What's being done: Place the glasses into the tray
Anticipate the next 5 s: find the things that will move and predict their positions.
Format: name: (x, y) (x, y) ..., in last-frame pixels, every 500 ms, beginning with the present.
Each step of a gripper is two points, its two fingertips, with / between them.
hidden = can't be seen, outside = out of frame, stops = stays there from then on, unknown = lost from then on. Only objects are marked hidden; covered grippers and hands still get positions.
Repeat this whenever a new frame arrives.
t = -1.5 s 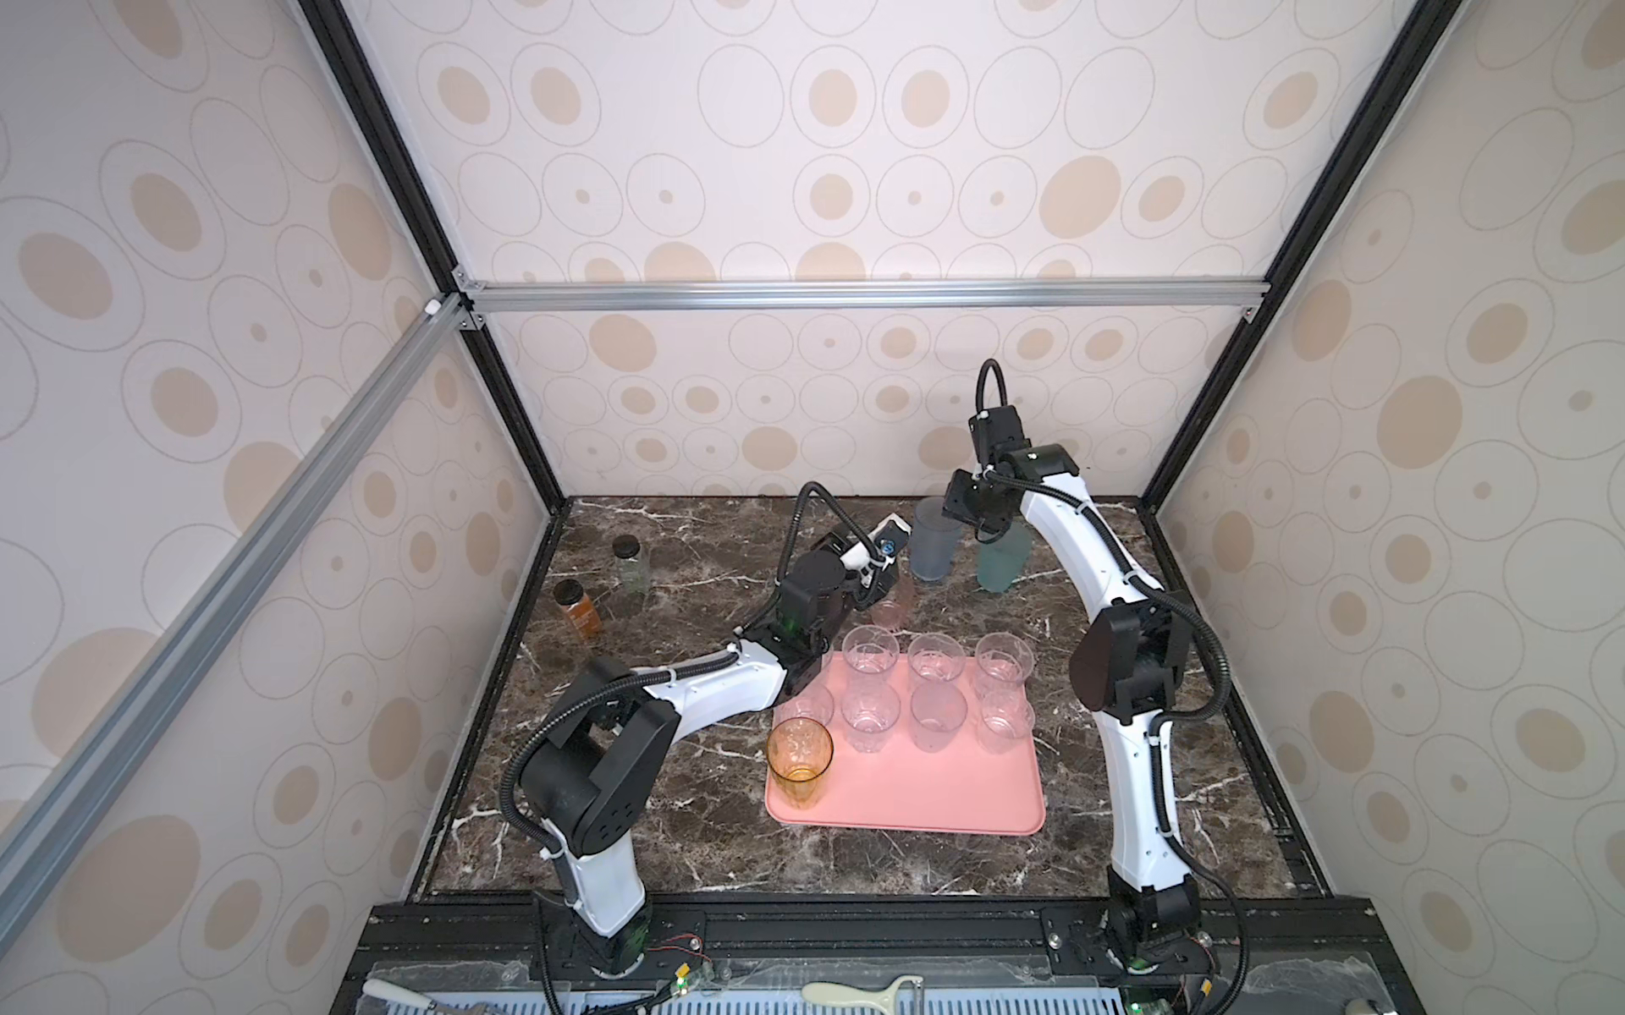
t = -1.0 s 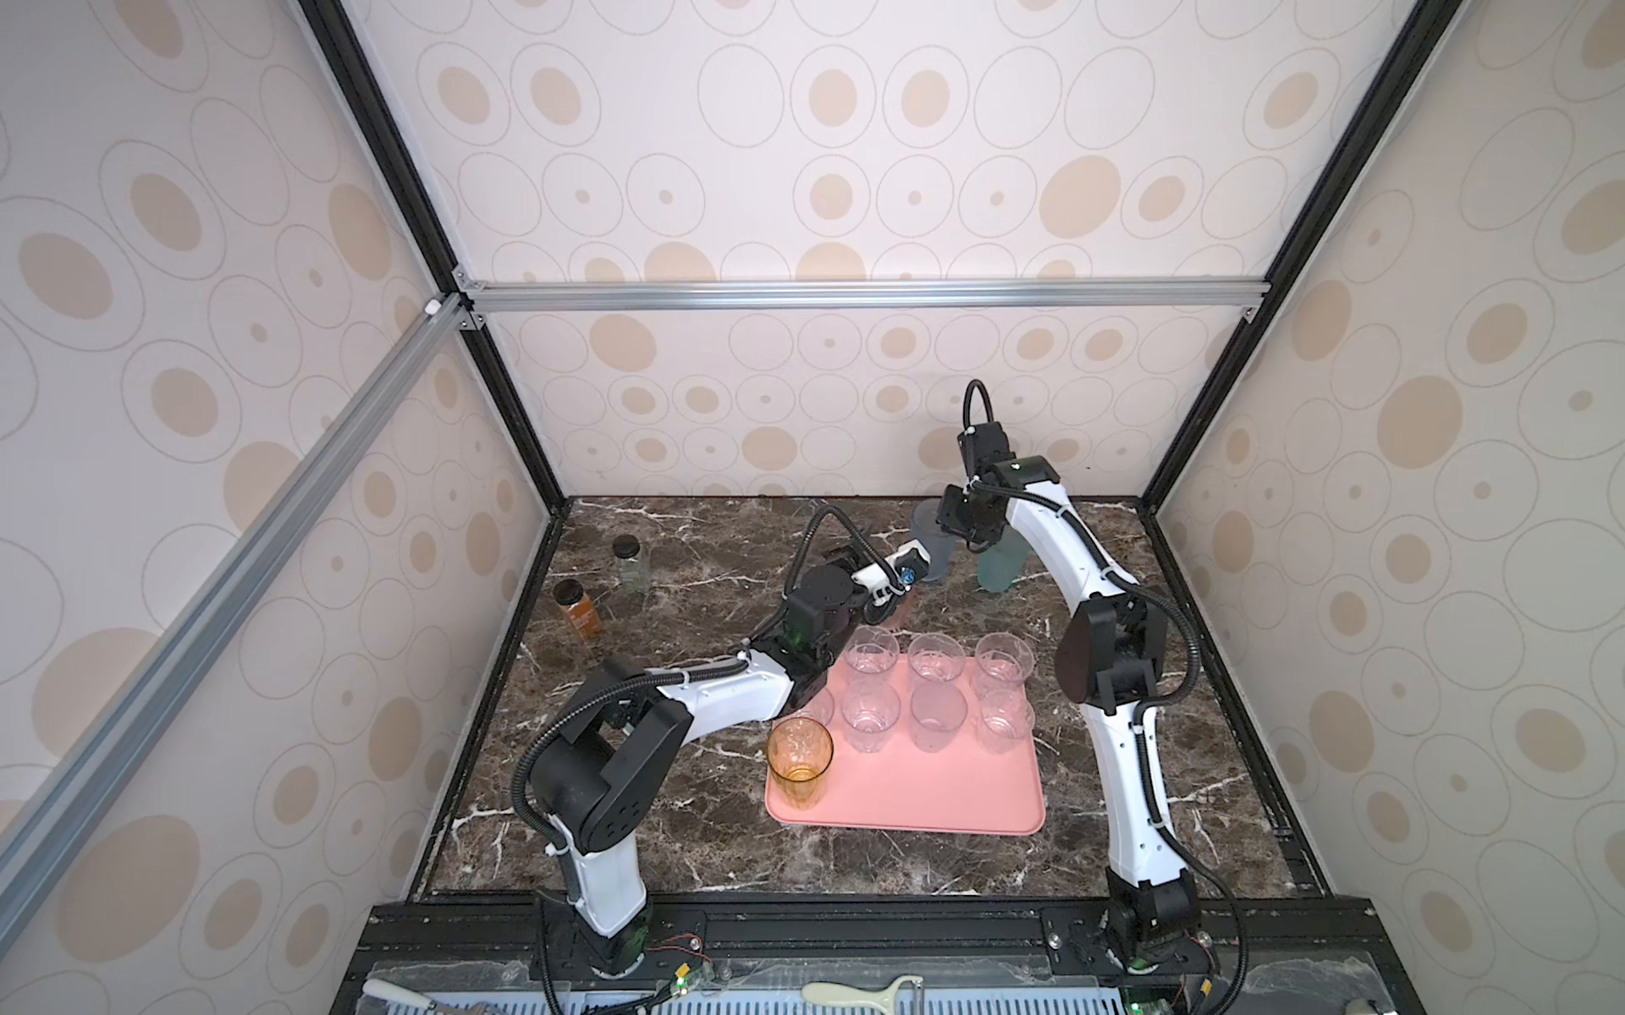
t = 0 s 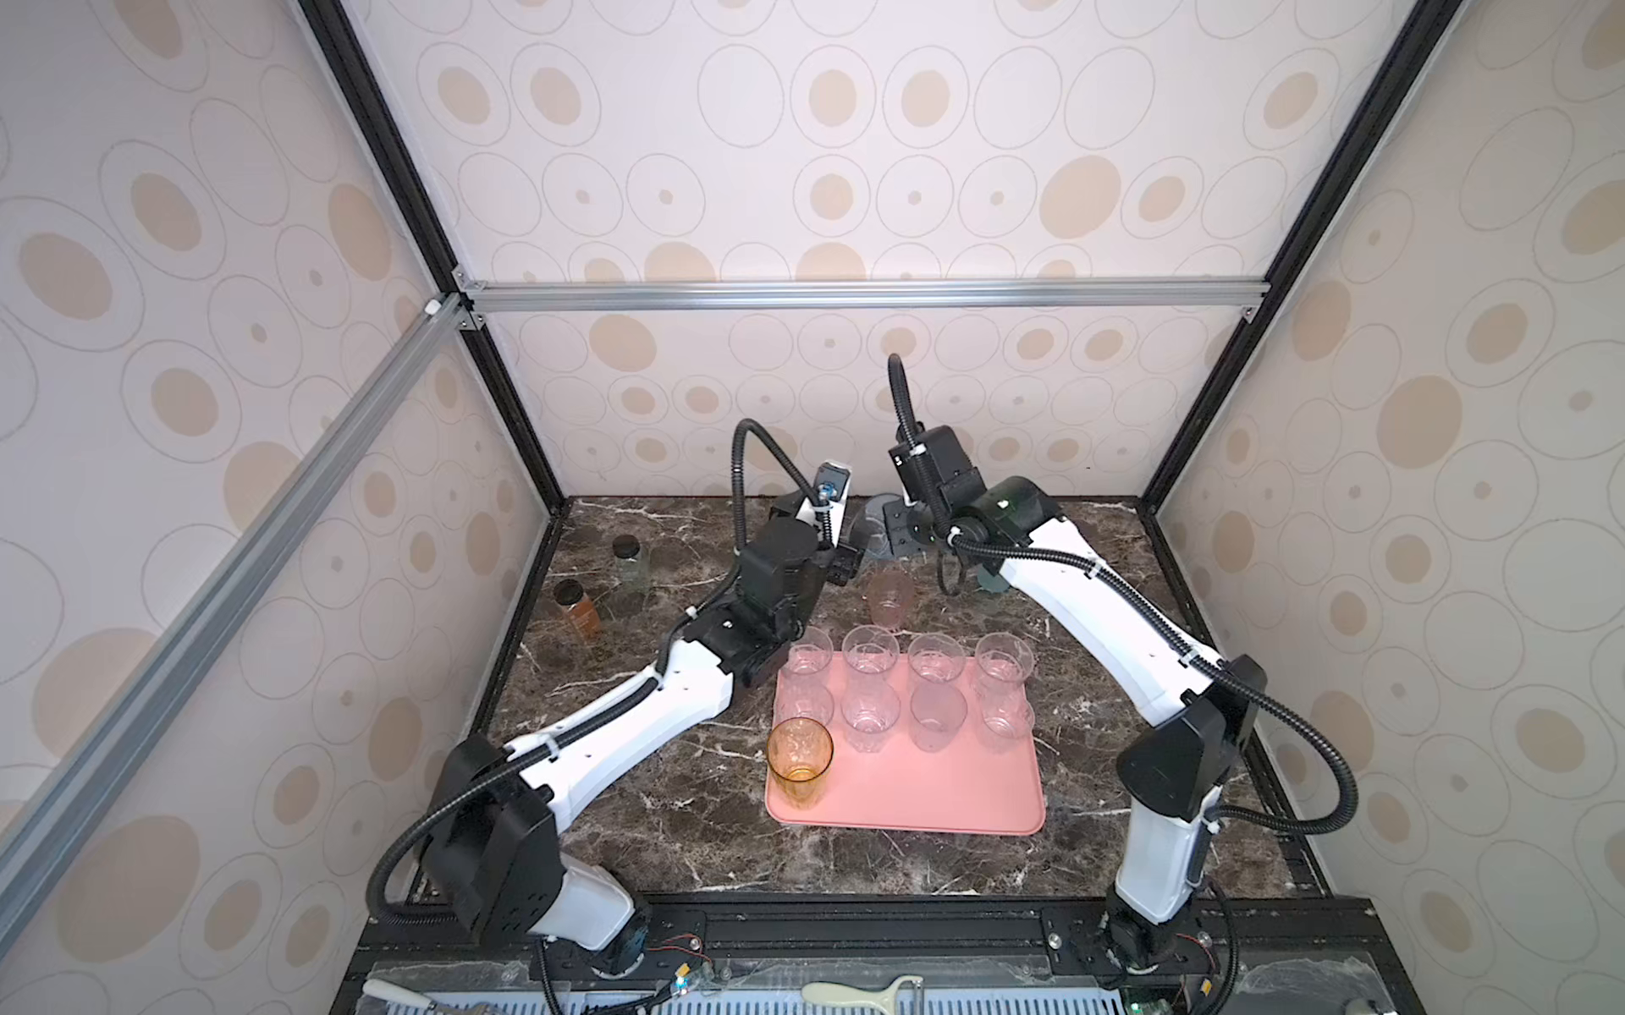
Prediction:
blue translucent tumbler: (881, 530) (905, 590) (930, 650) (920, 721) (890, 756) (875, 765) stops
robot's left gripper: (807, 490)/(858, 509) (774, 539)/(821, 547) (795, 590)/(835, 598) (811, 618)/(850, 628) (791, 625)/(832, 636) (787, 623)/(829, 634) (786, 622)/(828, 634) (785, 621)/(827, 632) (756, 573)/(806, 579) (796, 562)/(841, 572) (837, 561)/(876, 576)
robot's right gripper: (909, 512)/(911, 512) (914, 566)/(916, 565) (970, 629)/(973, 628) (957, 702)/(959, 701) (914, 740)/(916, 739) (899, 748)/(901, 747) (896, 750)/(904, 747) (878, 735)/(900, 724) (906, 633)/(933, 628) (926, 591)/(949, 594) (954, 587)/(971, 592)

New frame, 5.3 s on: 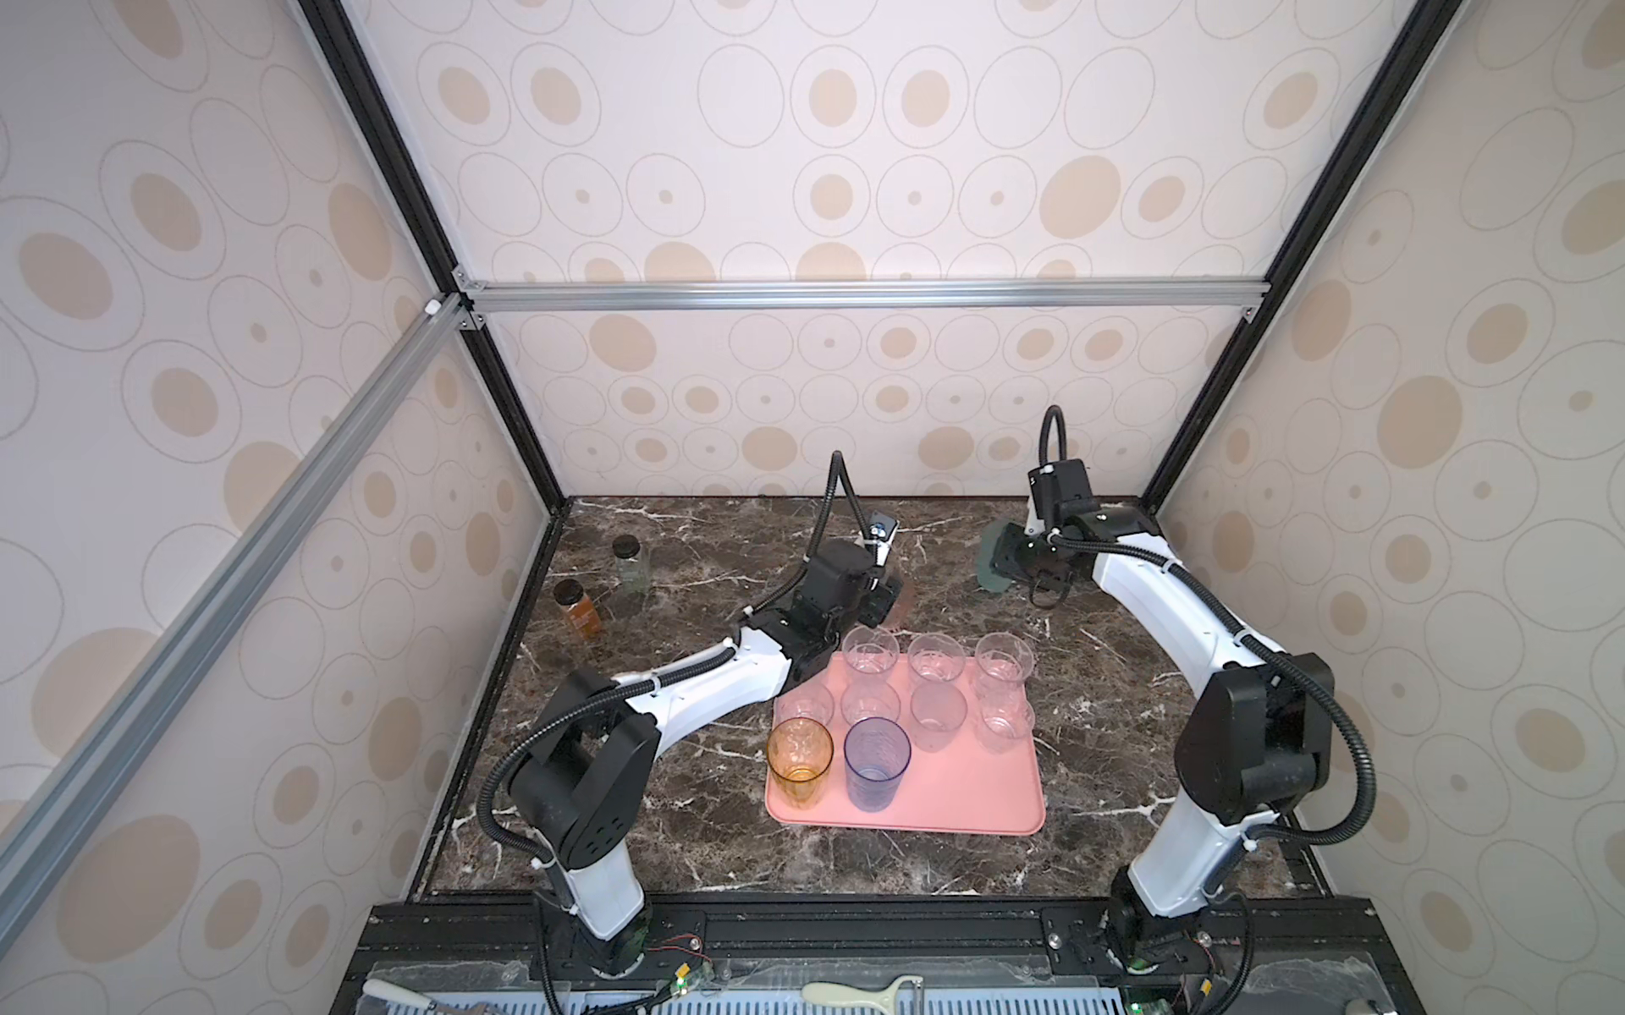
teal frosted tumbler: (1003, 556) (1003, 556) (1001, 556) (994, 550) (981, 524) (954, 572) (954, 626) (978, 658) (997, 724) (972, 765) (949, 773)
robot's left gripper: (857, 551)/(896, 573) (915, 539)/(946, 573) (924, 537)/(952, 573) (920, 530)/(950, 565) (879, 489)/(924, 518) (847, 515)/(895, 537) (837, 557)/(882, 572) (862, 580)/(905, 596) (866, 593)/(907, 610) (862, 605)/(903, 623) (853, 604)/(896, 625)
robot's right gripper: (992, 560)/(1012, 569) (1019, 529)/(1040, 541) (1015, 544)/(1027, 550) (1023, 545)/(1024, 545) (1019, 512)/(1019, 512) (989, 563)/(990, 563) (991, 614)/(991, 614) (1017, 640)/(1018, 640) (1038, 709)/(1039, 708) (1005, 756)/(1005, 756) (976, 763)/(977, 763)

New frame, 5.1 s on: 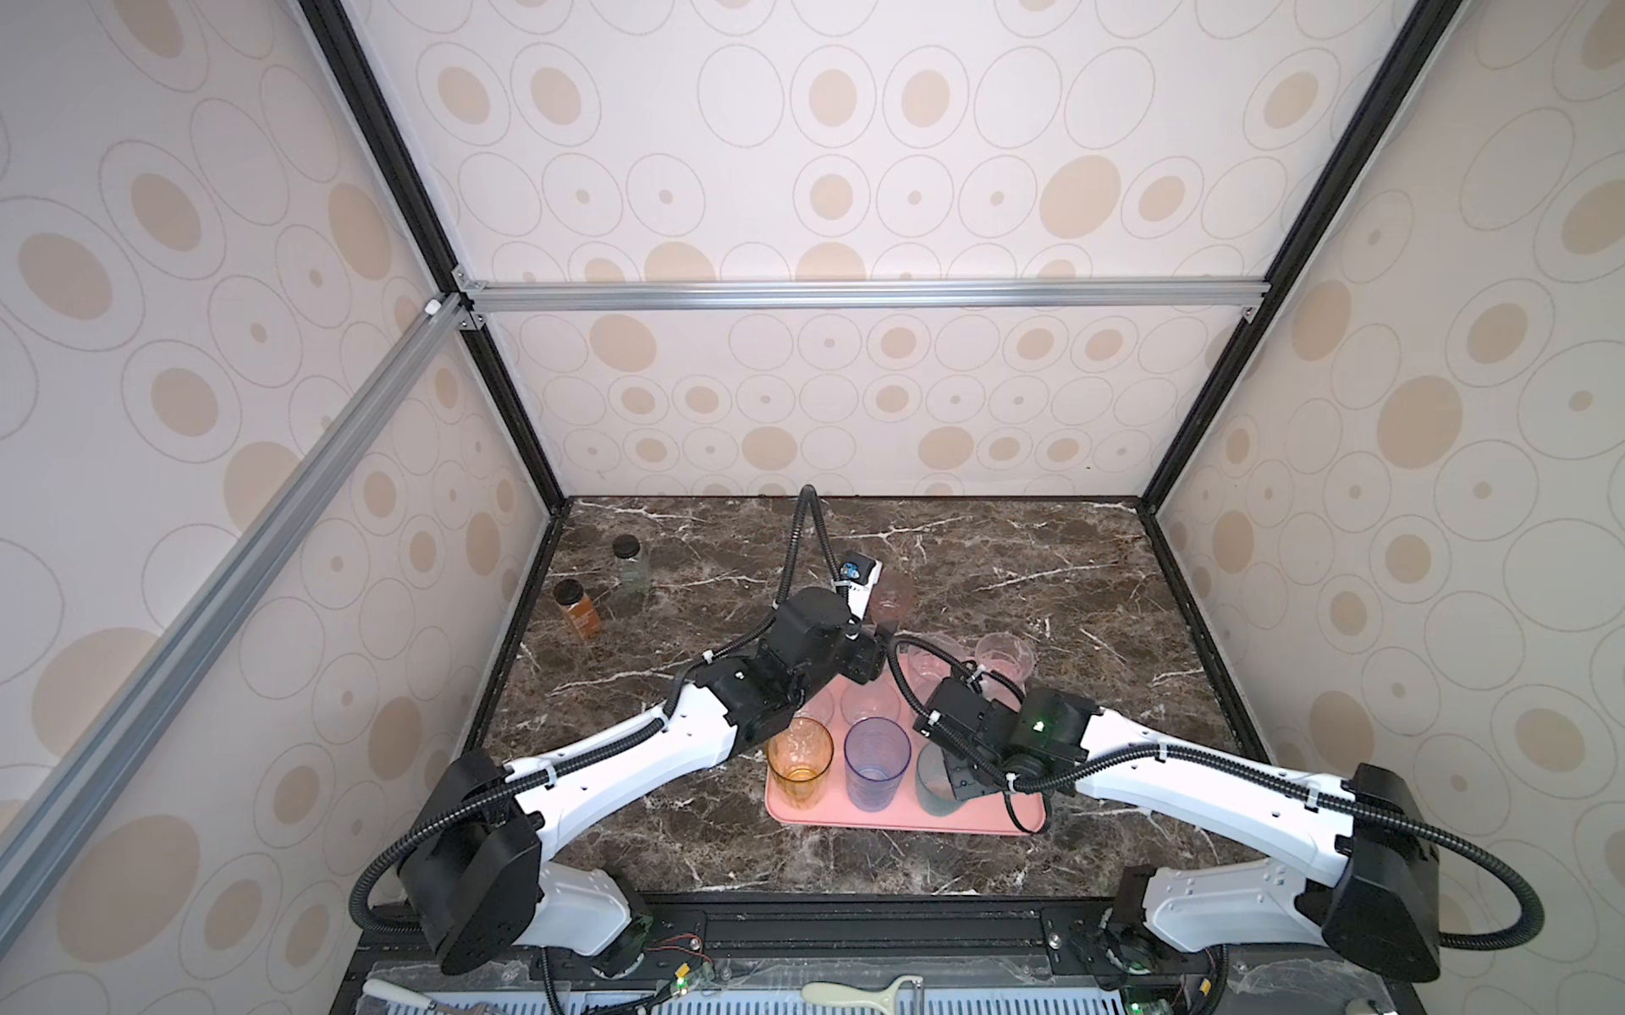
small pink glass: (891, 601) (891, 601) (891, 601) (891, 601) (891, 601) (891, 601) (892, 596) (896, 580) (903, 575) (914, 584) (922, 589)
robot's left gripper: (852, 604)/(896, 625) (849, 603)/(892, 624) (830, 582)/(870, 597) (841, 547)/(869, 548) (864, 566)/(892, 571) (863, 579)/(884, 586) (872, 584)/(882, 587) (876, 581)/(878, 582) (889, 534)/(890, 535) (902, 570)/(903, 570) (909, 572)/(915, 573)
robot's right gripper: (974, 762)/(975, 762) (967, 764)/(983, 760) (964, 678)/(992, 674) (955, 613)/(979, 615) (957, 607)/(980, 610) (952, 614)/(974, 617) (950, 617)/(972, 620) (950, 616)/(972, 620) (947, 591)/(972, 594) (940, 560)/(969, 563) (949, 577)/(956, 577)

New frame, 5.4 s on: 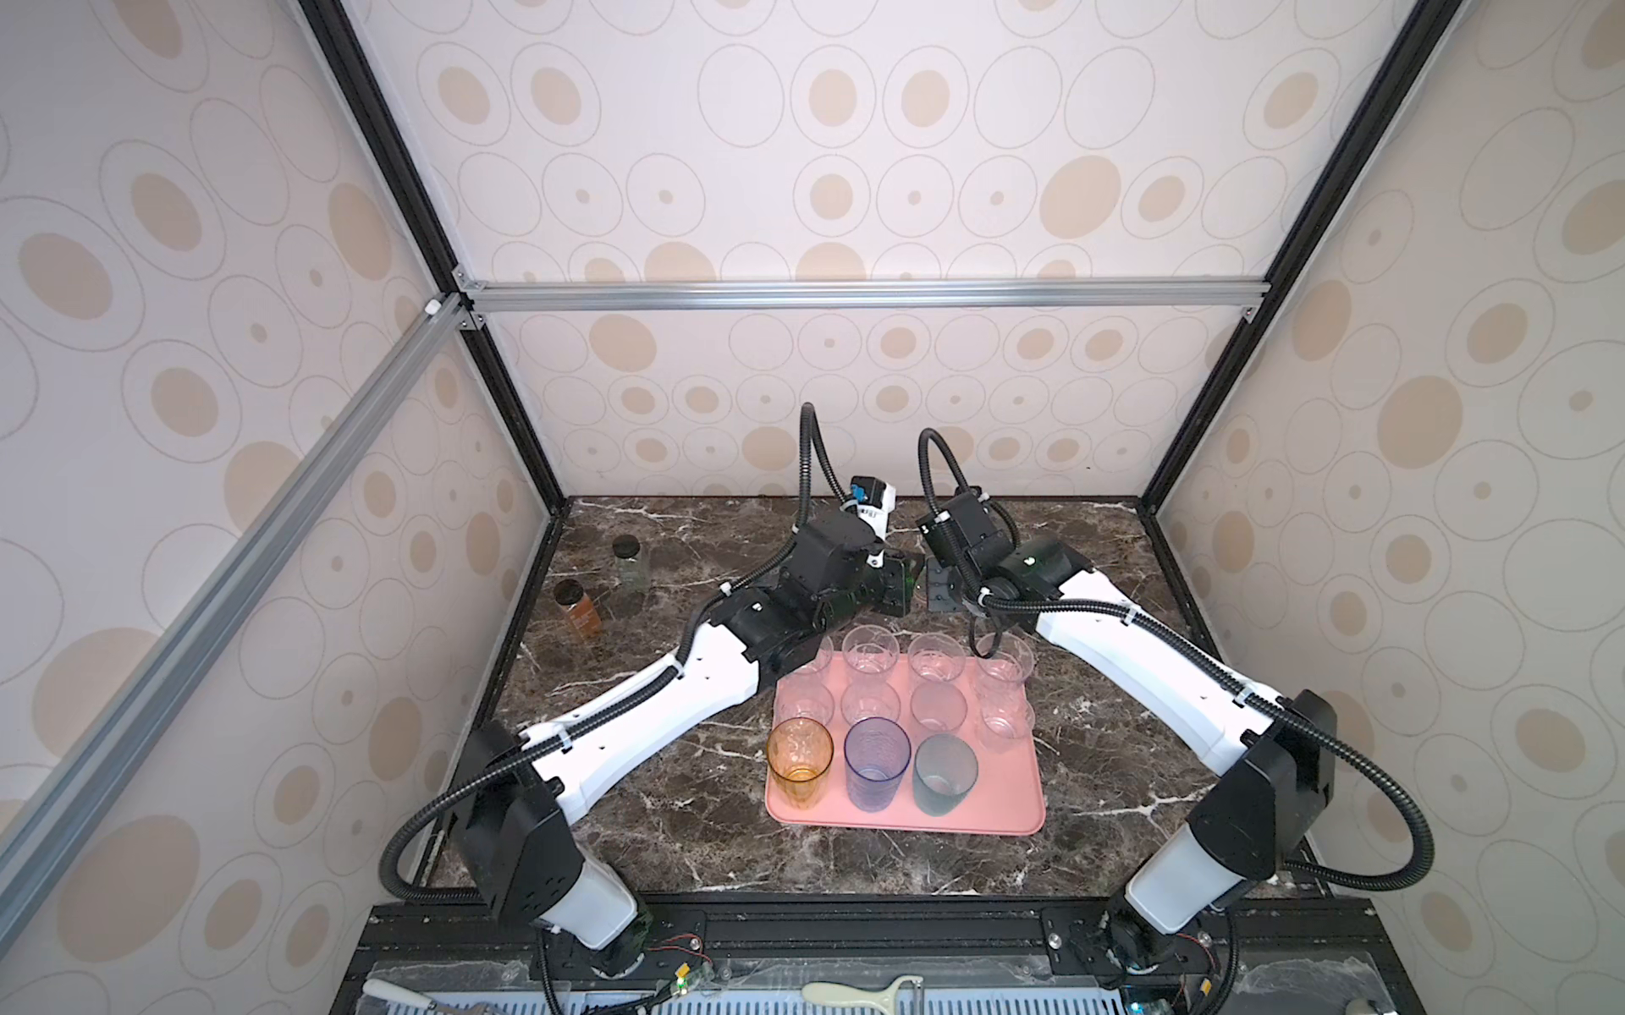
small pink glass: (927, 589) (1011, 596) (1072, 716) (1040, 787) (1016, 787) stops
robot's left gripper: (903, 557)/(924, 561) (830, 561)/(865, 568) (757, 582)/(794, 588) (759, 600)/(794, 606) (759, 603)/(795, 609) (757, 603)/(794, 609) (687, 581)/(740, 587) (625, 629)/(682, 619) (613, 646)/(669, 633) (596, 653)/(653, 640) (603, 636)/(665, 629)
robot's right gripper: (956, 577)/(959, 577) (1041, 579)/(1043, 580) (1105, 709)/(1108, 709) (1054, 793)/(1056, 794) (1030, 790)/(1032, 791) (1024, 778)/(1041, 779) (1086, 648)/(1130, 658) (1101, 627)/(1163, 649) (1094, 640)/(1151, 661) (1089, 631)/(1142, 649) (1081, 626)/(1134, 643)

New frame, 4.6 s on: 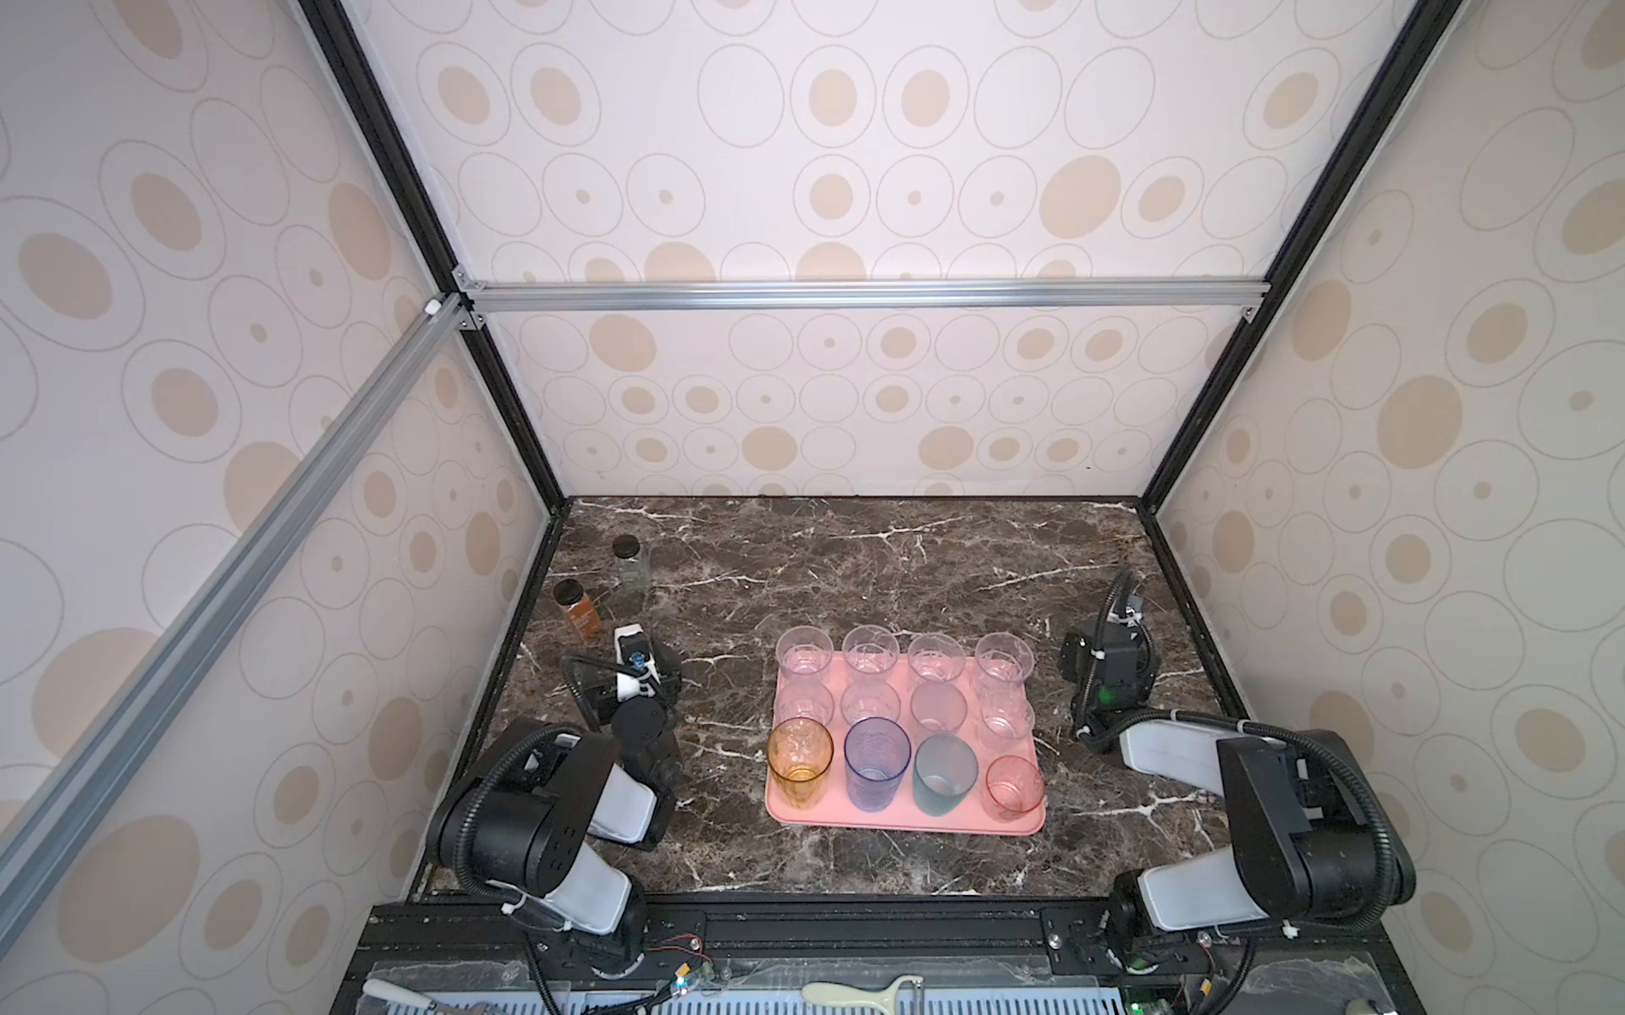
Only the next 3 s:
robot's right gripper: (1088, 633)/(1141, 651) (1080, 626)/(1133, 642) (1060, 633)/(1114, 643) stops

